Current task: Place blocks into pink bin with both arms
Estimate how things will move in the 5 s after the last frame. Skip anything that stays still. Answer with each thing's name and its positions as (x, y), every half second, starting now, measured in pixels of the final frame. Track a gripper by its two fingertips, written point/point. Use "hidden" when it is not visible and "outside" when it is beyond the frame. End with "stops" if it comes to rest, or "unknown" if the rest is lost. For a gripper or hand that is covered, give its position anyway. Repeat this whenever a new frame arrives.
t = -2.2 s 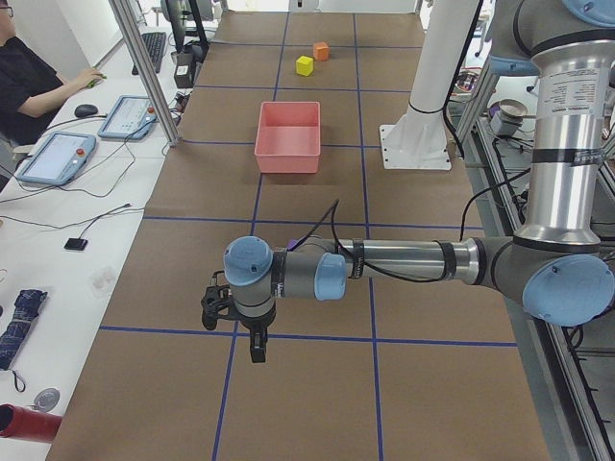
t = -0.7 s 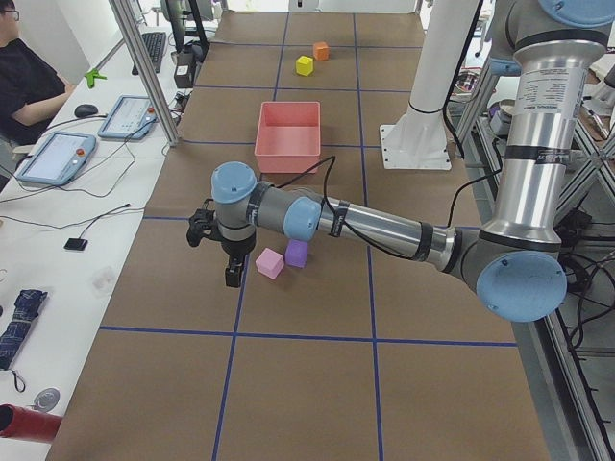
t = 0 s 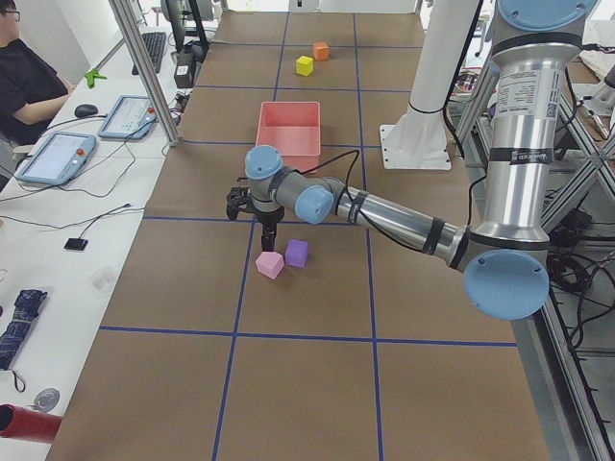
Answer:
purple block: (297, 254) (297, 254) (297, 254) (296, 250) (293, 243) (291, 236) (285, 222) (274, 198) (271, 164) (273, 125) (274, 93)
robot's left gripper: (275, 250)/(279, 225) (294, 255)/(295, 231) (297, 261)/(299, 238) (299, 263)/(300, 240) (300, 264)/(302, 243) (301, 257)/(302, 242) (293, 236)/(293, 220) (280, 211)/(280, 197) (270, 154)/(267, 141) (279, 112)/(274, 100) (281, 98)/(275, 87)
robot's right gripper: (300, 8)/(300, 0) (300, 8)/(300, 0) (300, 8)/(300, 0) (300, 8)/(300, 0) (300, 8)/(300, 0) (299, 7)/outside (296, 7)/(295, 0) (292, 14)/(294, 10) (292, 39)/(294, 34) (296, 51)/(299, 44) (301, 60)/(304, 52)

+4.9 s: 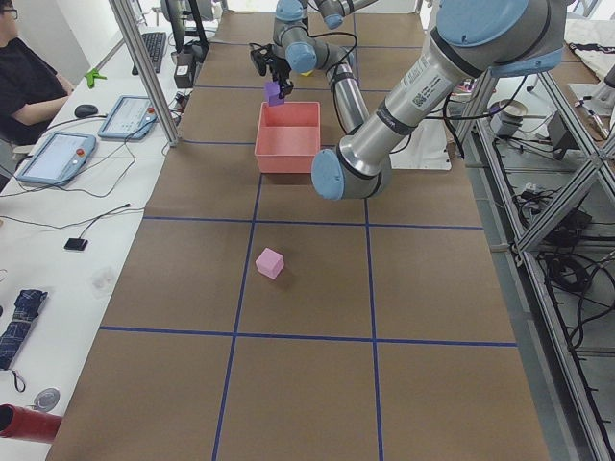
purple block: (274, 93) (275, 93) (277, 94) (279, 94) (280, 93) (285, 108) (290, 129) hidden hidden (297, 128) (297, 128)
yellow block: (305, 65) hidden hidden hidden hidden hidden hidden hidden (283, 61) (293, 84) (298, 103)
robot's left gripper: (281, 99)/(275, 89) (282, 95)/(276, 85) (284, 99)/(278, 89) (285, 99)/(280, 89) (286, 97)/(280, 87) (290, 98)/(284, 88) (291, 100)/(283, 83) (273, 117)/(270, 99) (245, 166)/(248, 146) (241, 216)/(250, 194) (243, 247)/(257, 225)
robot's right gripper: (301, 59)/(303, 51) (304, 65)/(306, 57) (307, 70)/(308, 61) (307, 70)/(308, 63) (305, 67)/(306, 60) (296, 47)/(299, 44) (288, 37)/(292, 35) (274, 33)/(278, 32) (277, 57)/(281, 53) (293, 92)/(295, 85) (299, 116)/(301, 107)

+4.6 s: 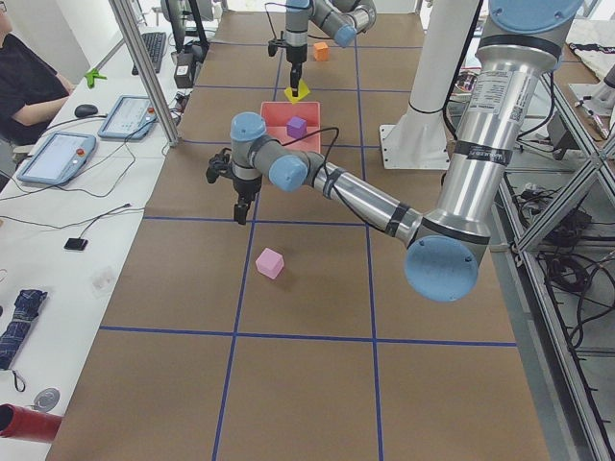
pink block: (270, 263) (270, 263) (270, 263) (270, 263) (270, 264) (271, 264) (269, 263) (263, 261) (257, 258) (255, 245) (263, 202)
yellow block: (297, 91) (299, 108) (298, 117) (296, 120) (297, 121) (298, 122) (300, 126) (302, 134) (305, 141) (307, 147) (307, 147)
robot's left gripper: (242, 228)/(252, 206) (244, 250)/(258, 228) (251, 258)/(265, 235) (261, 257)/(273, 235) (266, 259)/(277, 237) (266, 268)/(279, 247) (263, 273)/(276, 252) (262, 274)/(274, 254) (263, 266)/(270, 254) (246, 257)/(251, 243) (232, 199)/(233, 184)
robot's right gripper: (296, 101)/(298, 93) (299, 119)/(301, 109) (294, 125)/(296, 116) (294, 126)/(296, 117) (295, 127)/(297, 118) (297, 129)/(299, 120) (297, 132)/(300, 123) (298, 135)/(302, 125) (296, 130)/(301, 121) (285, 102)/(291, 93) (279, 68)/(281, 58)

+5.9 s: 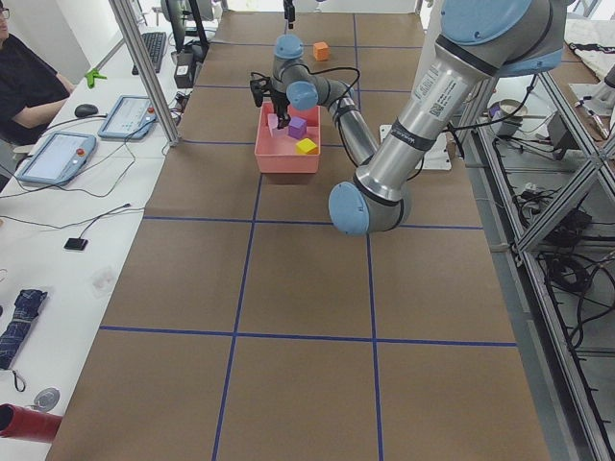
pink block: (277, 125) (277, 124) (277, 123) (277, 124) (280, 131) (286, 144) (286, 144) (286, 144) hidden hidden hidden
orange block: (321, 51) (321, 51) (321, 51) (321, 51) (320, 50) (314, 48) (298, 44) (281, 39) hidden hidden hidden
robot's left gripper: (279, 129)/(276, 118) (281, 128)/(277, 118) (280, 126)/(276, 116) (279, 126)/(276, 116) (280, 126)/(276, 111) (279, 125)/(276, 106) (273, 142)/(274, 123) (262, 172)/(268, 153) (256, 182)/(262, 163) (252, 185)/(259, 166) (252, 214)/(259, 192)
robot's right gripper: (290, 30)/(287, 21) (303, 36)/(298, 28) (316, 47)/(310, 39) (323, 51)/(317, 43) (324, 52)/(318, 44) (319, 47)/(315, 42) (301, 31)/(299, 28) (281, 35)/(282, 31) (287, 81)/(291, 77) (294, 98)/(298, 94) (284, 85)/(292, 79)

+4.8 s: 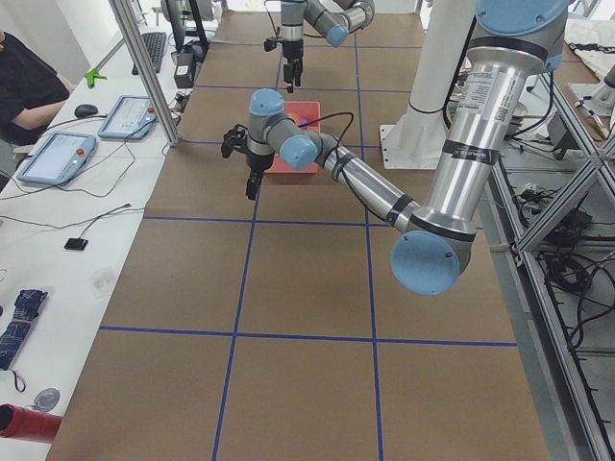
robot's left gripper: (251, 196)/(259, 176) (244, 235)/(251, 212) (237, 276)/(250, 251) (255, 317)/(268, 287) (263, 339)/(274, 308) (273, 332)/(281, 299) (273, 331)/(281, 298) (273, 332)/(280, 299) (271, 334)/(278, 300) (272, 335)/(278, 301) (274, 341)/(280, 306)
robot's right gripper: (291, 95)/(298, 89) (277, 63)/(282, 58) (281, 29)/(280, 21) (299, 11)/(295, 2) (307, 13)/(304, 4) (307, 10)/(305, 2) stops

